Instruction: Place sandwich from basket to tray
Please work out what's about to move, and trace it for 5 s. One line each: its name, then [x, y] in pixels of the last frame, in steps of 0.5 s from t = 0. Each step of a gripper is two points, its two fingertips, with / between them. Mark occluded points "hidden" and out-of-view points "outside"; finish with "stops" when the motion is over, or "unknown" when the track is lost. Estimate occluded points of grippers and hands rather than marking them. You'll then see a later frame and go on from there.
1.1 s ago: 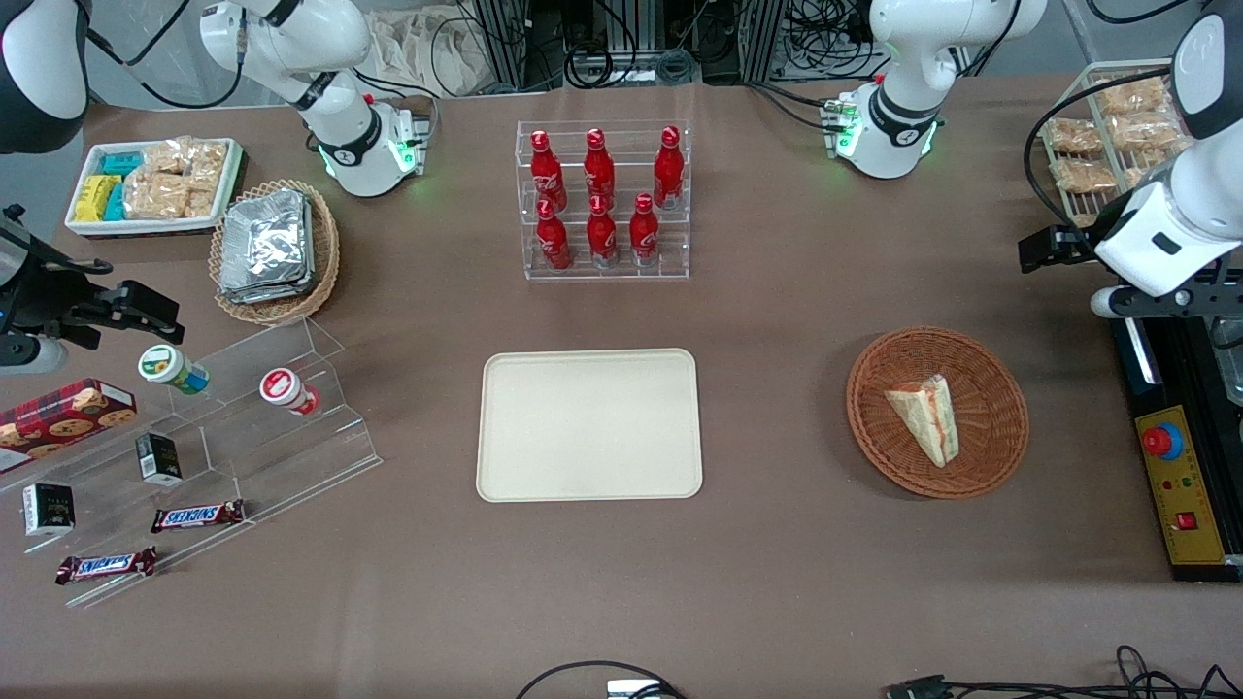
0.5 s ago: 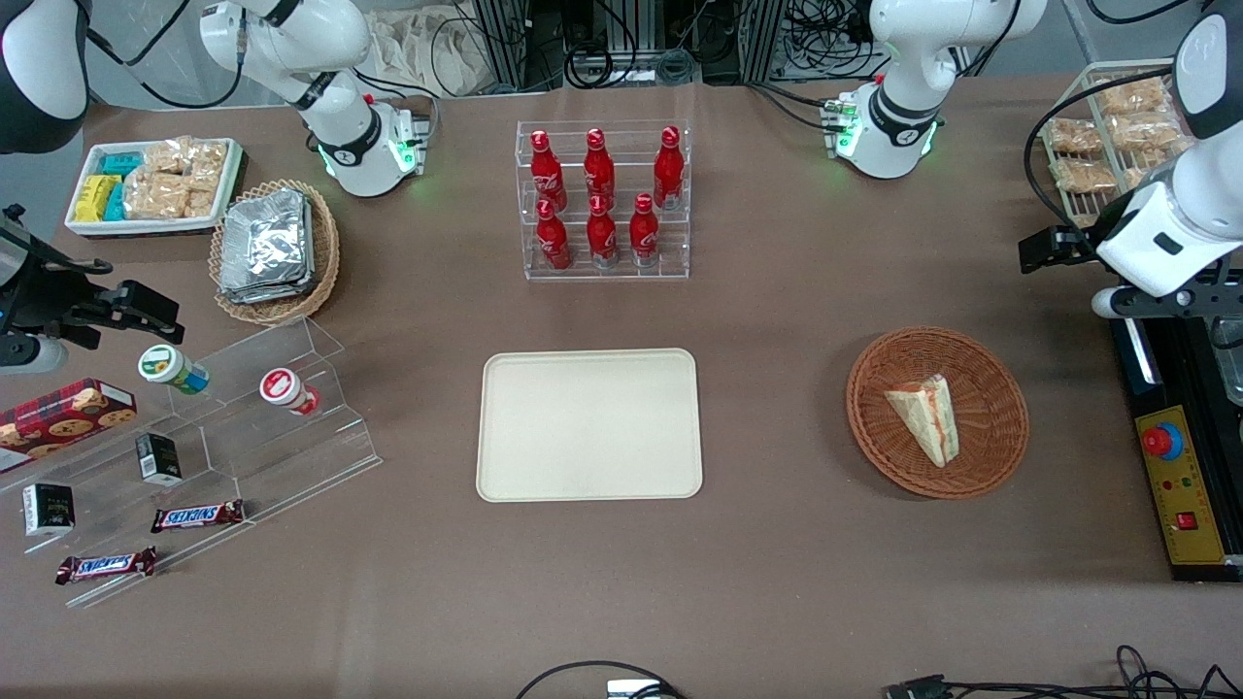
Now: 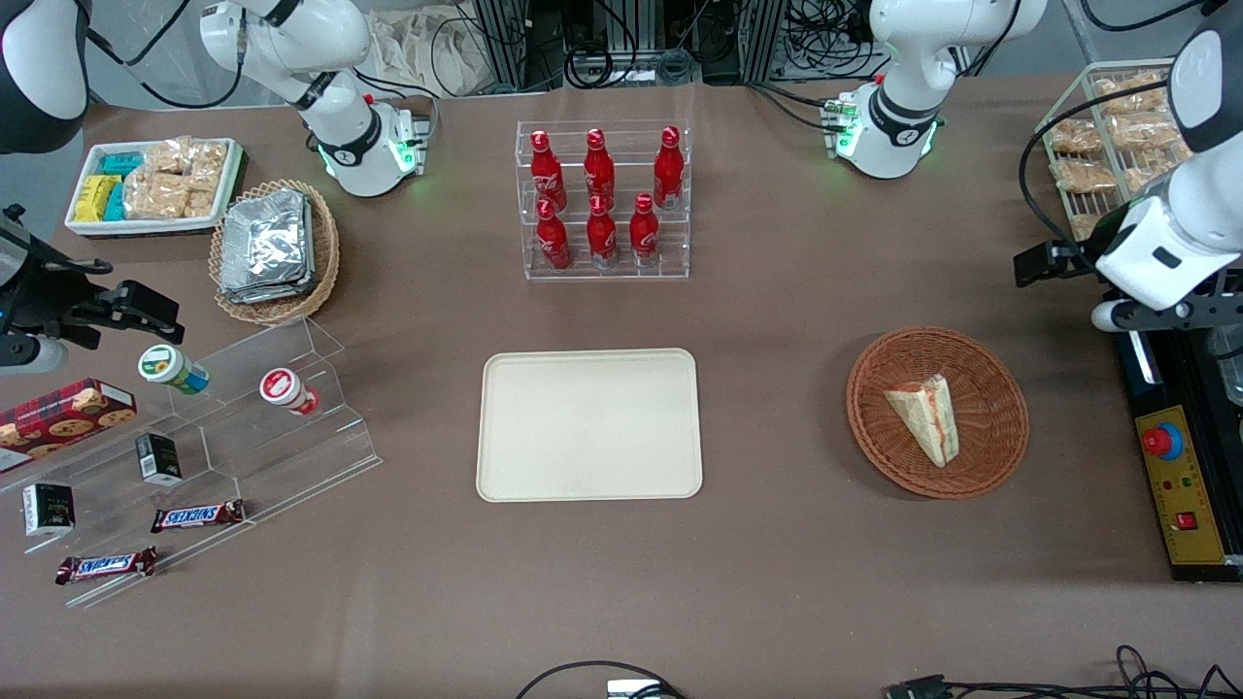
wrapped triangular sandwich: [926, 417] [926, 417] [926, 417] [921, 415] [914, 412] [851, 412] hidden hidden hidden [664, 443] [664, 443]
gripper: [1021, 279]/[1096, 274] [967, 358]/[1027, 338] [924, 409]/[972, 382] [899, 420]/[939, 394] [905, 413]/[924, 403] [815, 403]/[828, 401] [685, 413]/[698, 413] [659, 424]/[670, 424] [656, 426]/[675, 427] [693, 436]/[751, 435] [885, 360]/[958, 355]

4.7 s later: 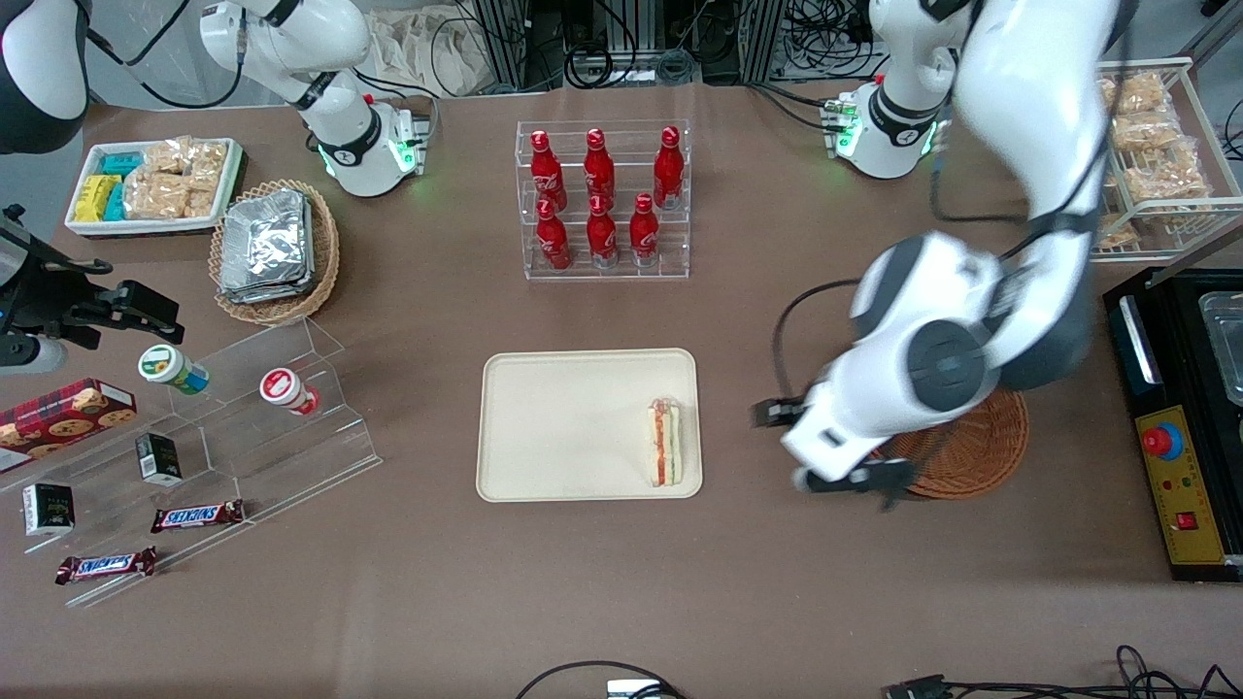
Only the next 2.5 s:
gripper: [766, 421]/[830, 416] [953, 325]/[1030, 321] [1017, 293]/[1094, 286] [1021, 276]/[1096, 267] [1032, 274]/[1107, 263] [1028, 278]/[1104, 273]

